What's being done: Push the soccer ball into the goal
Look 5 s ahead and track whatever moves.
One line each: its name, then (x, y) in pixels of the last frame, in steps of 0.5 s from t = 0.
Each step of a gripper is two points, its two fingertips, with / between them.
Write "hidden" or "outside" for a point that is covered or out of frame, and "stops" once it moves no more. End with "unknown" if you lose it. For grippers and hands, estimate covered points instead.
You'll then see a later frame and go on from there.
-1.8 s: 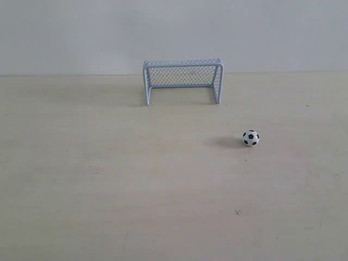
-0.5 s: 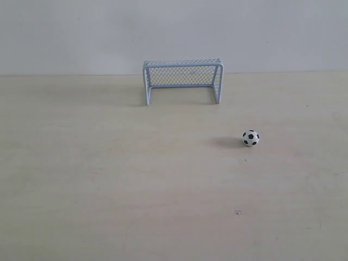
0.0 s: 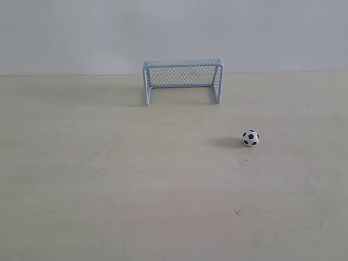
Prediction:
black and white soccer ball: (251, 138) (251, 138) (251, 138) (251, 138) (251, 138) (251, 138) (251, 138) (251, 138) (246, 135) (225, 119) (172, 90)
black robot gripper: outside outside (347, 104)/(345, 101) (322, 95)/(320, 90) (294, 105)/(291, 100) (274, 130)/(271, 127) (266, 143)/(263, 139) (265, 146)/(262, 142) (260, 143)/(256, 140) (234, 123)/(231, 120) (214, 82)/(211, 79)

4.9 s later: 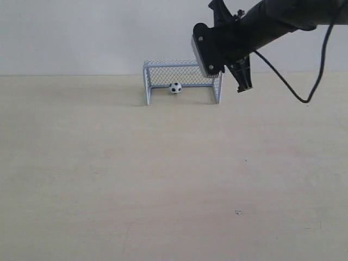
black and white soccer ball: (175, 88) (163, 97) (153, 106) (148, 115) (139, 130) (122, 153) (97, 190) (68, 244) hidden hidden hidden
black robot gripper: (209, 71)/(207, 67) (226, 115)/(223, 111) (237, 155)/(235, 152) (221, 165)/(218, 160) (220, 162)/(217, 156) outside outside outside outside outside outside

